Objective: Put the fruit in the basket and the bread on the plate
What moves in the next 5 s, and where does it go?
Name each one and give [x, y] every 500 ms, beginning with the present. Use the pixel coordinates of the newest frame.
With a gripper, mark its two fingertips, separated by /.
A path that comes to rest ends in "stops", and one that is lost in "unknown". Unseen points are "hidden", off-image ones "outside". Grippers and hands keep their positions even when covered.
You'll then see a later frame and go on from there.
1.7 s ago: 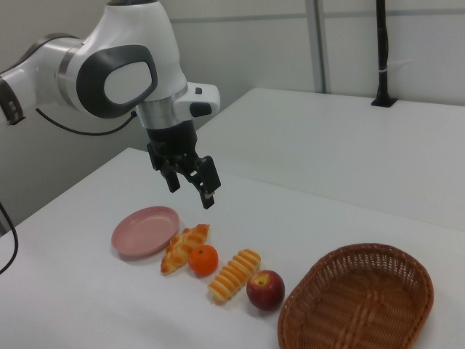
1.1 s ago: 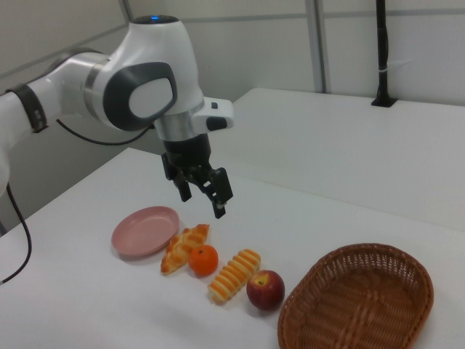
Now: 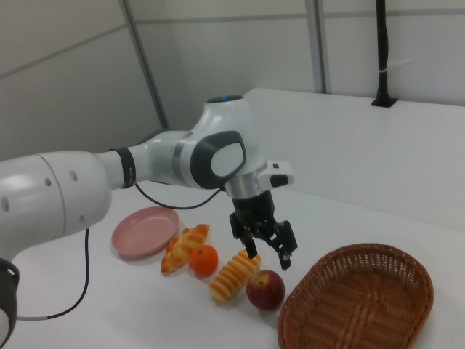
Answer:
red apple: [265, 290] [266, 291] [267, 291] [268, 292] [277, 260] [294, 250] [322, 270] [351, 289] stops
gripper: [286, 268]/[255, 257] [286, 281]/[255, 271] [281, 289]/[251, 279] [282, 291]/[255, 282] [276, 246]/[251, 235] [319, 250]/[296, 230] [359, 285]/[335, 261] [364, 284]/[336, 259] [308, 245]/[284, 224] [258, 257]/[236, 241] [208, 254]/[187, 241]

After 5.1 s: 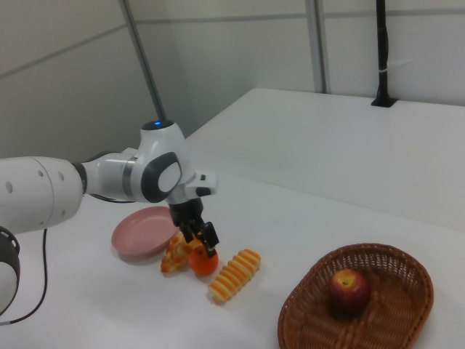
striped bread roll: [235, 276] [239, 271] [243, 267] [222, 253] [166, 226] [156, 226] [154, 231] [152, 235] stops
orange: [203, 260] [203, 260] [203, 260] [203, 260] [203, 260] [203, 260] [203, 260] [203, 260] [206, 261] [210, 263] [239, 271]
gripper: [211, 256]/[191, 242] [242, 278]/[221, 263] [242, 287]/[227, 276] [237, 253]/[229, 248] [163, 227]/[154, 224] [156, 236]/[143, 234] [160, 224]/[137, 221] [186, 222]/[162, 217] [208, 249]/[186, 242] [214, 264]/[192, 256] [237, 256]/[220, 247]

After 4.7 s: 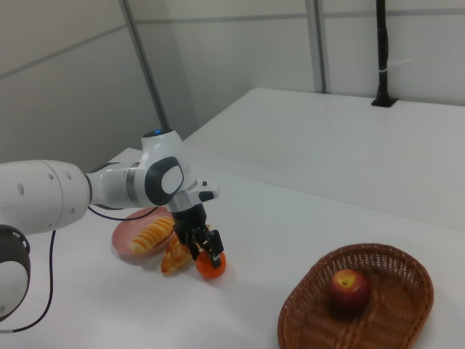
orange: [211, 263] [254, 275] [298, 286] [323, 307] [323, 327] [325, 328] stops
braided bread: [184, 248] [184, 248] [184, 248] [184, 248] [184, 248] [184, 248] [184, 248] [185, 248] [186, 249] [170, 236] [149, 219]
gripper: [216, 266]/[198, 259] [258, 242]/[241, 231] [325, 265]/[301, 251] [330, 322]/[305, 303] [324, 296]/[294, 273] [234, 231]/[207, 218] [201, 248]/[176, 238] [189, 251]/[166, 242] [189, 257]/[175, 251] [191, 240]/[187, 239] [150, 221]/[146, 220]

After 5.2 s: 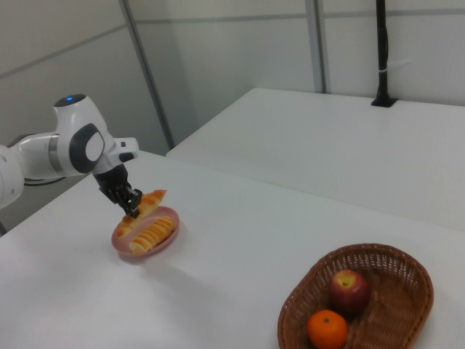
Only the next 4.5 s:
braided bread: [140, 212] [136, 220] [132, 227] [128, 235] stops
gripper: [135, 215]/[131, 214] [126, 225]/[116, 222] [134, 205]/[112, 199] [175, 198]/[152, 188] [198, 211]/[173, 197] [196, 203]/[171, 188] [198, 202]/[173, 185] [197, 203]/[173, 185] [199, 203]/[174, 185] [201, 203]/[175, 186]

